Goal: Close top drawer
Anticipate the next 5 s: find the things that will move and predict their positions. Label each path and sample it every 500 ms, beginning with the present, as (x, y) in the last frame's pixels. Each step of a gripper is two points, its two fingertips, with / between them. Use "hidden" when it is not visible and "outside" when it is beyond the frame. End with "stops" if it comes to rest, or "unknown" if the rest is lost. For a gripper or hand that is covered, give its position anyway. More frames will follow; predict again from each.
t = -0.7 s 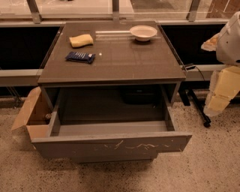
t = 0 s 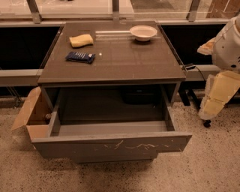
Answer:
grey drawer with scratched front: (112, 123) (112, 123) (112, 123) (112, 123) (112, 123) (112, 123) (112, 123) (112, 122) (111, 119) (111, 107) (110, 101)
robot gripper with yellow fingers: (198, 51)/(204, 117) (178, 73)/(188, 138) (164, 100)/(173, 149) (152, 129)/(158, 156) (141, 157)/(144, 162) (141, 156)/(144, 160) (141, 155)/(144, 157) (141, 142)/(144, 149) (142, 134)/(146, 153) (143, 116)/(151, 156) (145, 113)/(151, 145)

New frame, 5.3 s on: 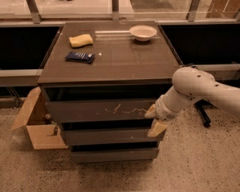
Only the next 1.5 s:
robot gripper with yellow fingers: (145, 116)/(150, 135) (149, 117)/(151, 122) (154, 111)/(160, 129) (158, 105)/(168, 138)

